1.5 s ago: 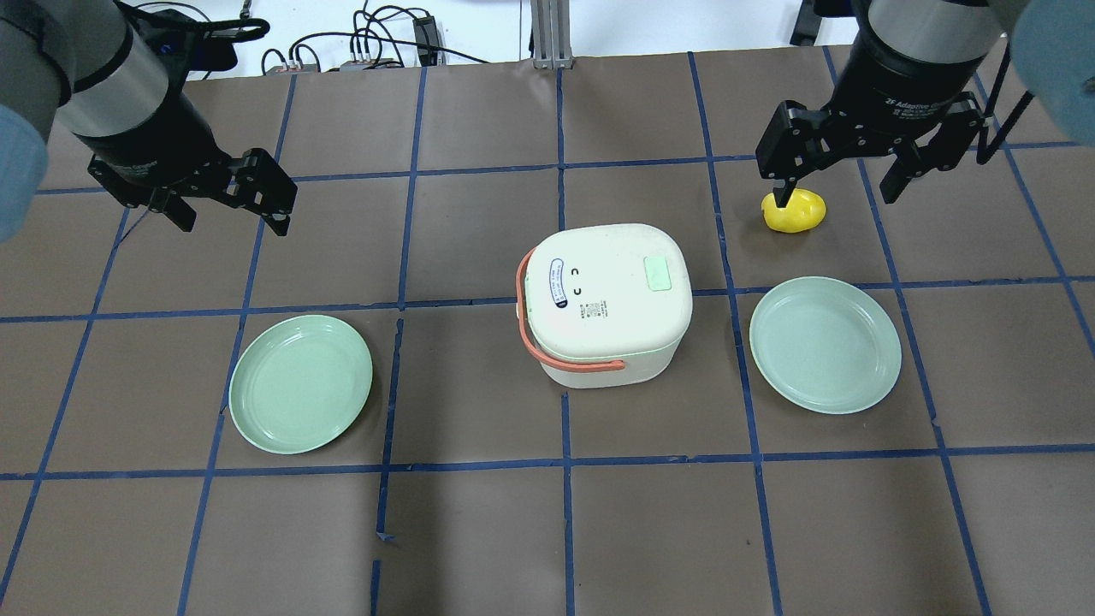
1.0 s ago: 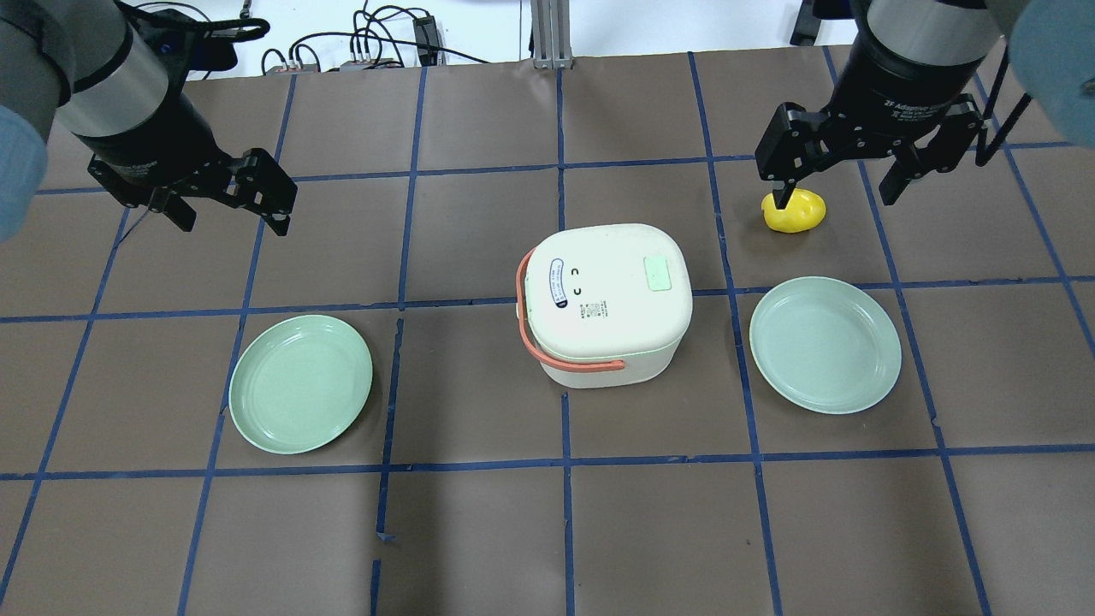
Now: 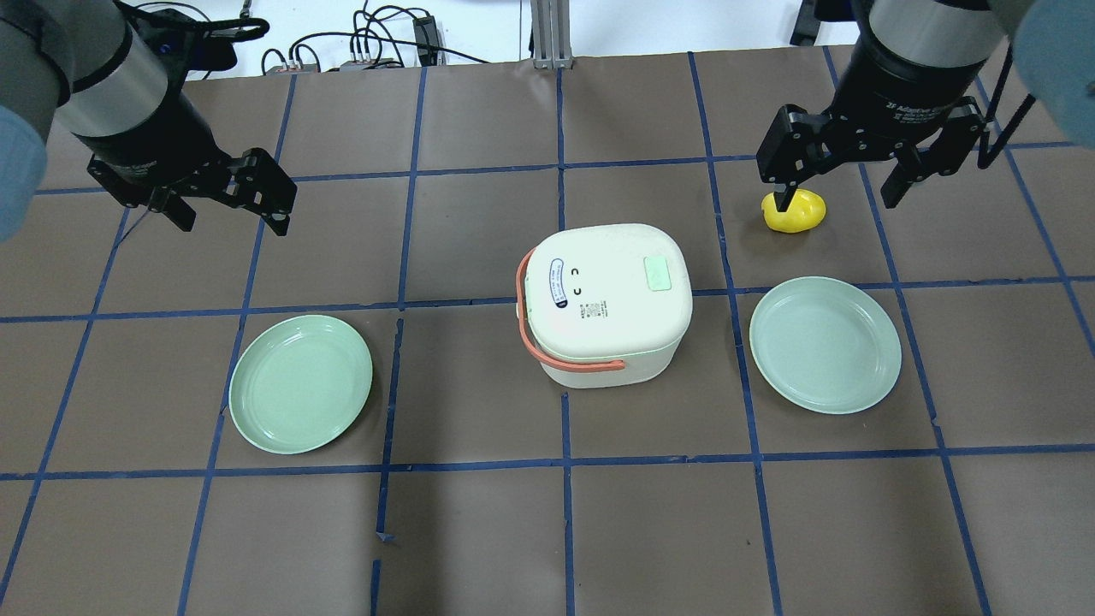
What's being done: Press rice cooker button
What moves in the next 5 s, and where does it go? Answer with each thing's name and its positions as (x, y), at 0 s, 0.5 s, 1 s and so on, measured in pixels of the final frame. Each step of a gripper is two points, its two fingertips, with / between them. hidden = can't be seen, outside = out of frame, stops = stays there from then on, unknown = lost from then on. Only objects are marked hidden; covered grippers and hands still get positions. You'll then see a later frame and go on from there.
robot's right gripper: (783, 203)/(882, 200) (783, 204)/(882, 201) (783, 204)/(882, 200) (782, 204)/(882, 201) (782, 205)/(881, 201) (782, 204)/(881, 200) (778, 203)/(877, 199) (754, 204)/(842, 205) (755, 210)/(766, 210) (707, 209)/(707, 209) (679, 237)/(679, 237)

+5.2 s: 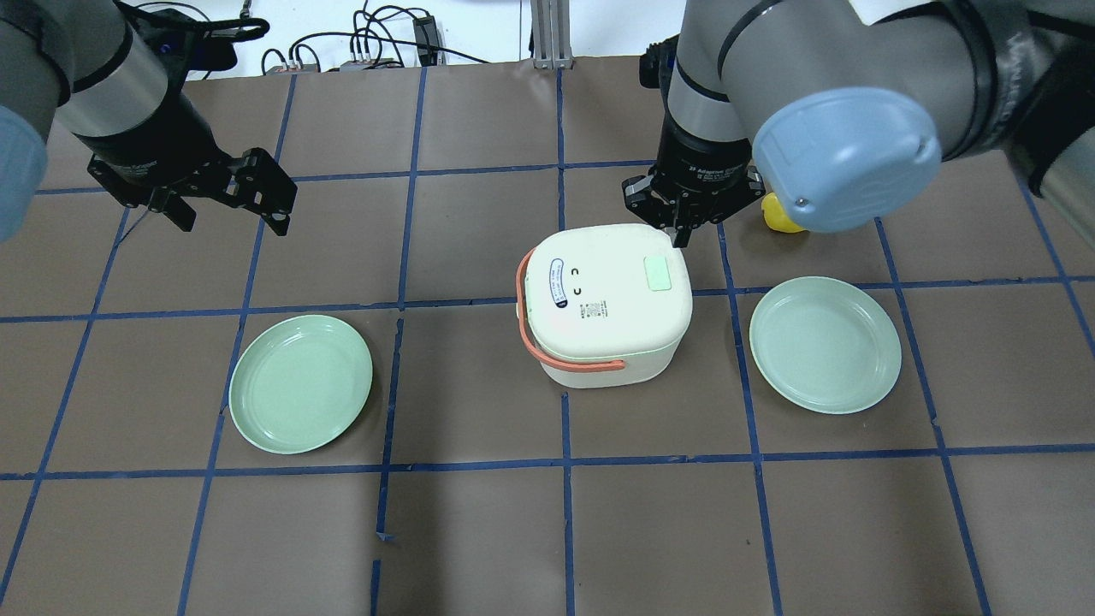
robot's right gripper: (676, 244)/(676, 244) (665, 245)/(666, 245) (662, 254)/(662, 254) (661, 264)/(661, 263) (660, 264)/(661, 264) (660, 265)/(661, 265) (661, 271)/(661, 271) (658, 272)/(659, 272) (658, 264)/(658, 264) (666, 231)/(677, 230) (717, 206)/(736, 205)

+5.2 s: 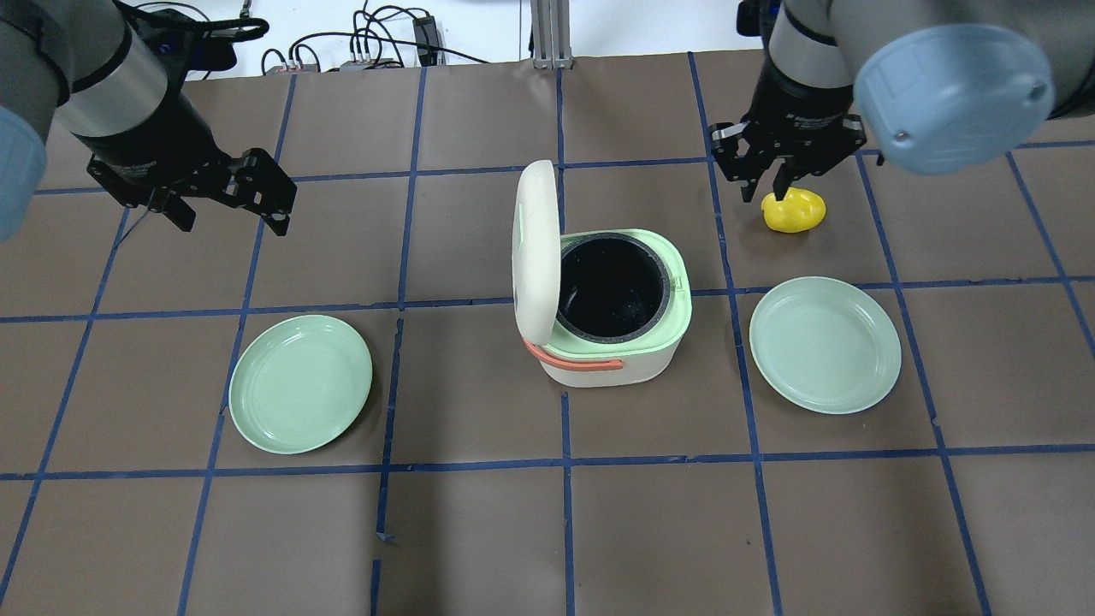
robot's right gripper: (741, 196)/(769, 194) (791, 196)/(840, 193) (781, 196)/(880, 188) (780, 203)/(879, 193) (778, 205)/(877, 195) (781, 206)/(879, 196) (785, 204)/(883, 195) (799, 201)/(899, 191) (791, 200)/(889, 193) (782, 195)/(880, 190) (781, 196)/(879, 191)

